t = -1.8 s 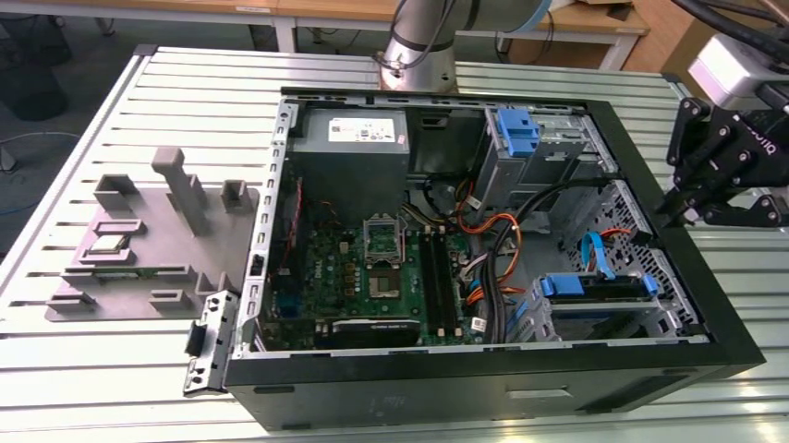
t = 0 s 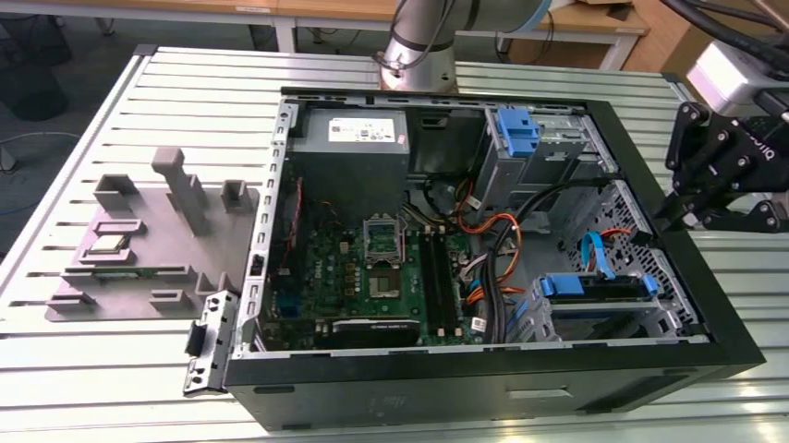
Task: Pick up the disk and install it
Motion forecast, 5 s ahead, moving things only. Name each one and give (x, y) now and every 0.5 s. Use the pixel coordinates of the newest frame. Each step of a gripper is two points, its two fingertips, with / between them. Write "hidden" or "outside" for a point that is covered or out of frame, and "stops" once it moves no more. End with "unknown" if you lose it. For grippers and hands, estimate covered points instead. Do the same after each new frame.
gripper: (666, 217)/(673, 229) (663, 220)/(670, 232) (659, 223)/(666, 235) (659, 223)/(665, 234) (657, 220)/(663, 231) (655, 222)/(661, 234) (652, 223)/(658, 235) (649, 225)/(656, 236) (648, 227)/(654, 238) stops

